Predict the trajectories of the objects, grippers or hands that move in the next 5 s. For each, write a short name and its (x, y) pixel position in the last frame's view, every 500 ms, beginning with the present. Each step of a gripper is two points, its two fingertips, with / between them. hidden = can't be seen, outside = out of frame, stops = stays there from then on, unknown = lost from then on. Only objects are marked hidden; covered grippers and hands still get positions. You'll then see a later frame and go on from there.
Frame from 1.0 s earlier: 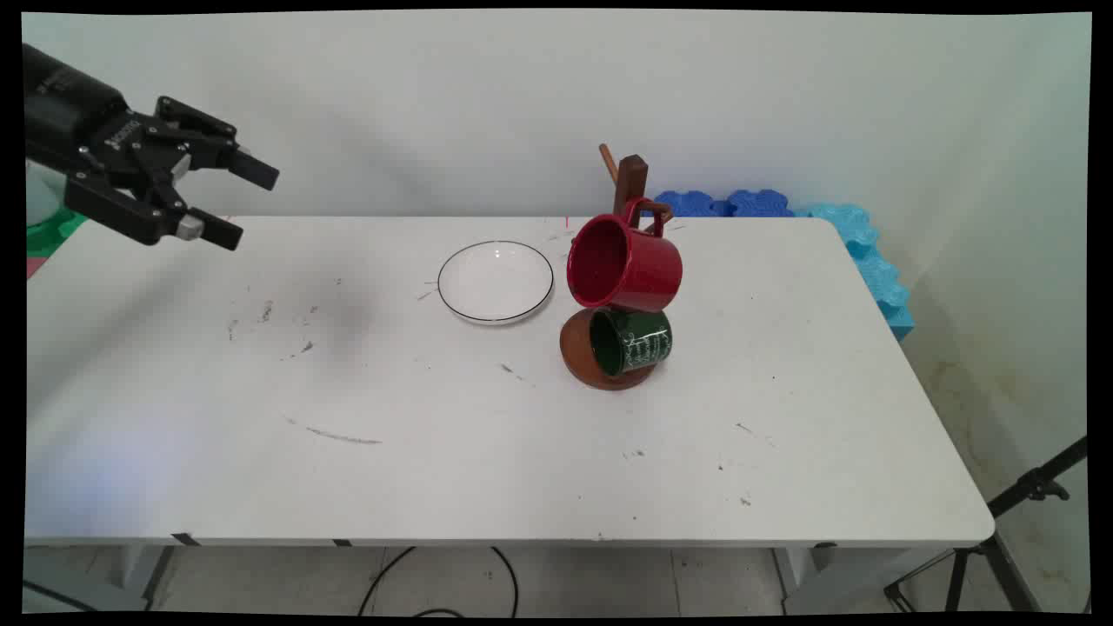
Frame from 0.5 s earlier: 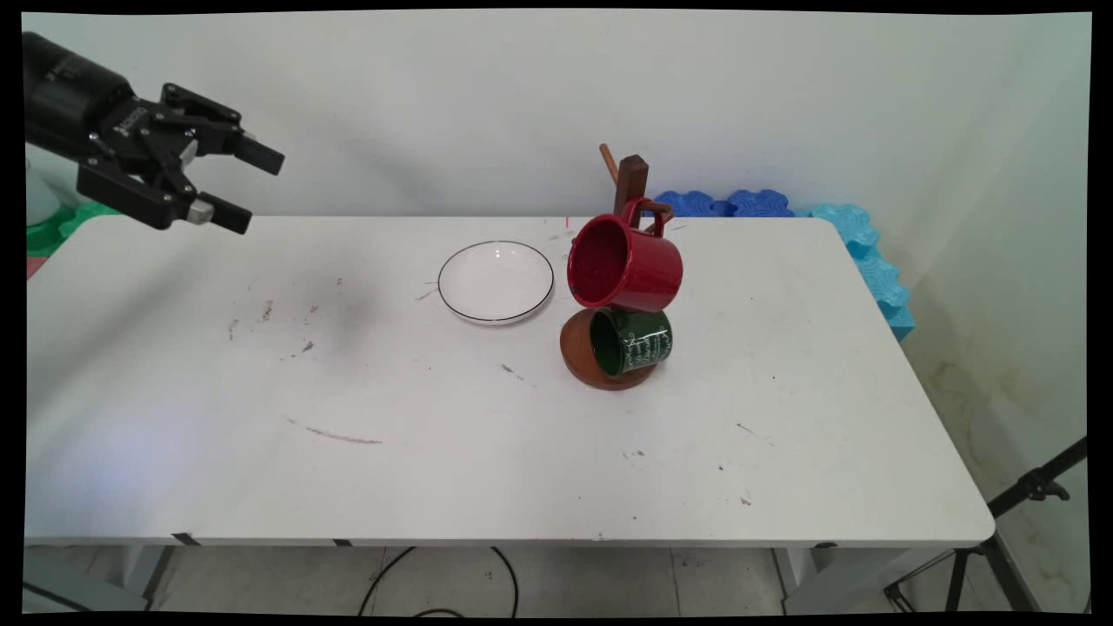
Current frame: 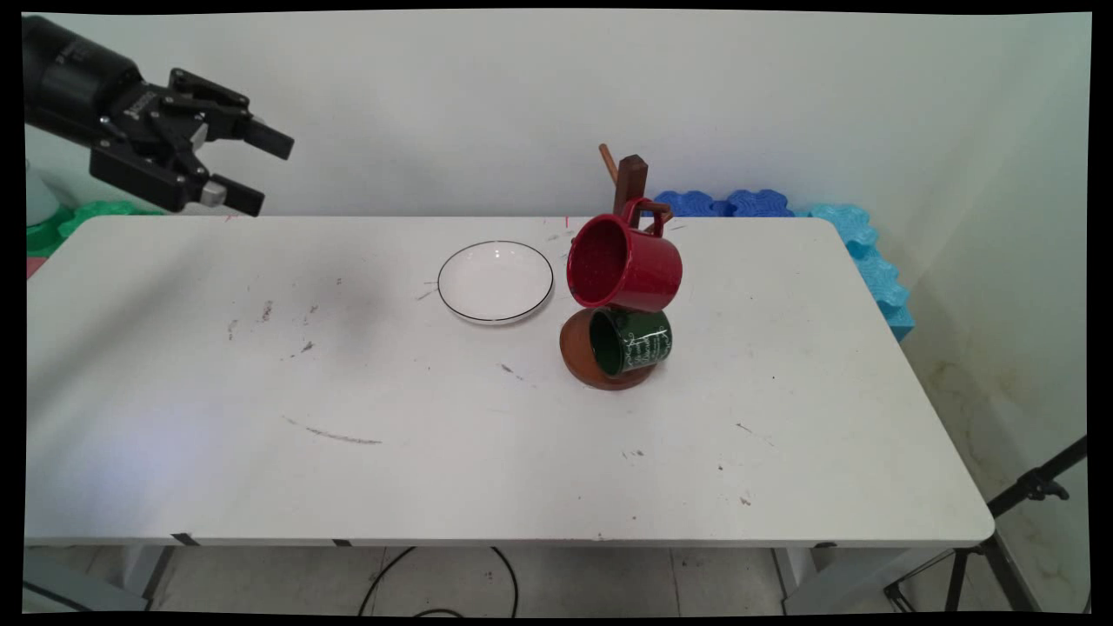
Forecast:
red two-handled mug: (624, 263) (624, 263) (624, 263) (624, 263) (624, 263) (624, 263) (624, 263) (624, 263) (631, 261) (665, 250) (668, 254)
robot gripper: (257, 203)/(289, 148) (300, 184)/(320, 133) (395, 198)/(395, 152) (497, 226)/(474, 183) (579, 264)/(547, 229) (633, 289)/(600, 255) (664, 300)/(629, 266) (665, 294)/(638, 267) (670, 290)/(647, 266) (704, 280)/(679, 256) (708, 292)/(684, 263)

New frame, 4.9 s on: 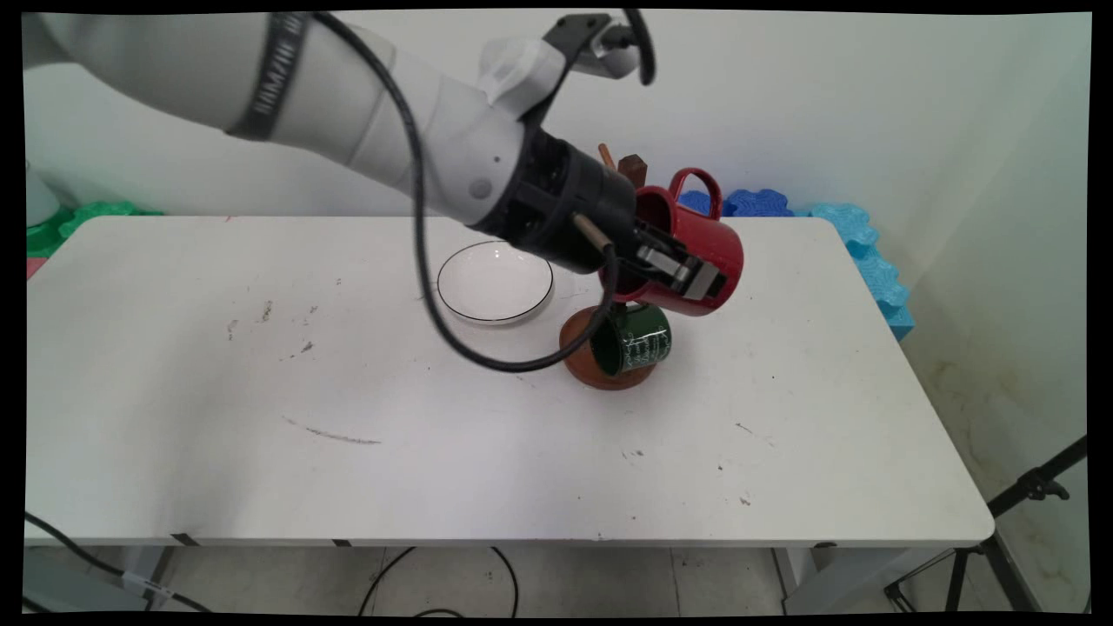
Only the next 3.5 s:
red two-handled mug: (678, 250) (598, 280) (476, 286) (426, 296) (415, 309) (435, 326) (448, 338) (452, 343)
robot gripper: (720, 287)/(694, 259) (627, 328)/(617, 290) (484, 334)/(492, 296) (427, 343)/(442, 304) (414, 353)/(430, 315) (433, 366)/(446, 329) (446, 374)/(458, 339) (450, 377)/(463, 343)

